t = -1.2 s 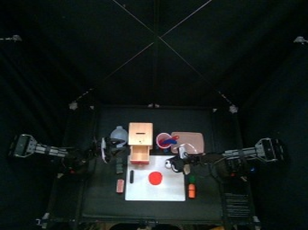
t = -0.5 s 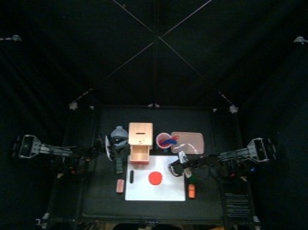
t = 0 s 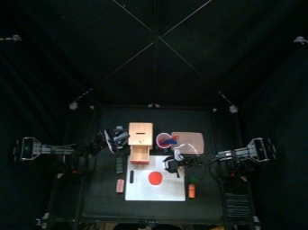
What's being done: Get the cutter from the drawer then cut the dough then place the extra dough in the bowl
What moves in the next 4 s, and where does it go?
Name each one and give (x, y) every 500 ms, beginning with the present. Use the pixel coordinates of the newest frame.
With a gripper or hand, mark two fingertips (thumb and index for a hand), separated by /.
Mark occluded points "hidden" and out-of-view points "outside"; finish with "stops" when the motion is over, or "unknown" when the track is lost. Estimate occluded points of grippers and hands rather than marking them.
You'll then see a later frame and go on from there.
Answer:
wooden drawer with red front: (140, 155) (140, 155) (140, 155) (140, 153) (140, 149) (140, 142) stops
left gripper: (130, 137)/(127, 131) (132, 131)/(133, 124) (136, 129)/(138, 125) (138, 129)/(141, 126) stops
right gripper: (166, 170)/(164, 161) (152, 171)/(151, 166) (143, 170)/(143, 166) (140, 167)/(141, 164) (139, 161)/(140, 158) (138, 153)/(139, 151) (137, 152)/(139, 150) (138, 154)/(139, 152) (138, 156)/(140, 154)
hand on the left: outside outside (103, 224)/(110, 210) (105, 226)/(112, 212) (107, 227)/(114, 214) stops

